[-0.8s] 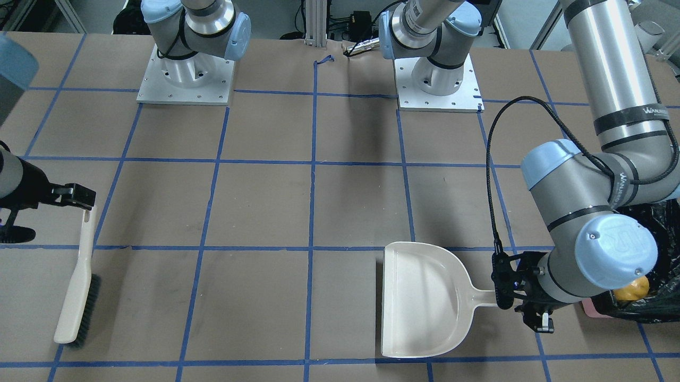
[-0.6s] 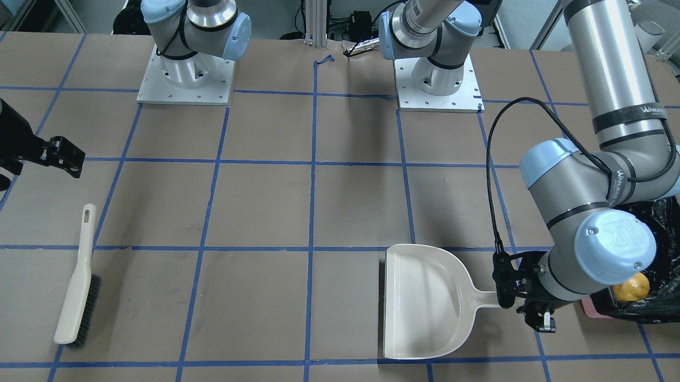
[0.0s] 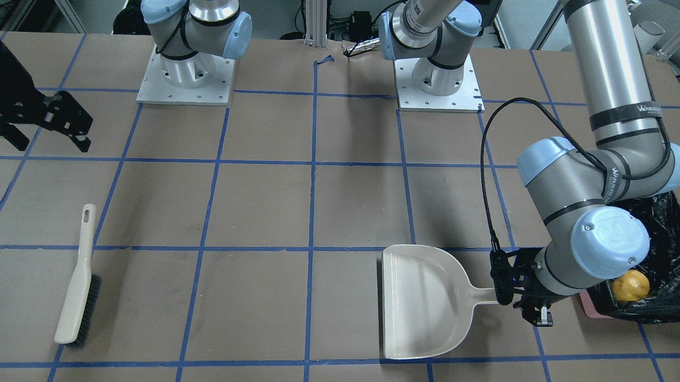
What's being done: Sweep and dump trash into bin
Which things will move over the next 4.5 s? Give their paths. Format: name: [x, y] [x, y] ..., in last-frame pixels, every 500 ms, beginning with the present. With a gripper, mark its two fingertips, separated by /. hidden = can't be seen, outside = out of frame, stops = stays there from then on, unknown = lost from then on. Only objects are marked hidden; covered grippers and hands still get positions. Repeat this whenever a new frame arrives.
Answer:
robot's left gripper: [514, 304]/[511, 288] [513, 306]/[510, 290] [512, 309]/[509, 293] [521, 318]/[512, 279] [540, 313]/[525, 266] [550, 278]/[515, 232] [540, 206]/[487, 175] [507, 157]/[453, 142] [492, 139]/[440, 129] [490, 141]/[439, 132]
robot's right gripper: [102, 143]/[45, 141] [175, 135]/[118, 132] [179, 133]/[123, 130] [173, 133]/[116, 130] [174, 133]/[117, 130] [172, 134]/[115, 130] [171, 132]/[113, 128] [170, 126]/[111, 123] stops

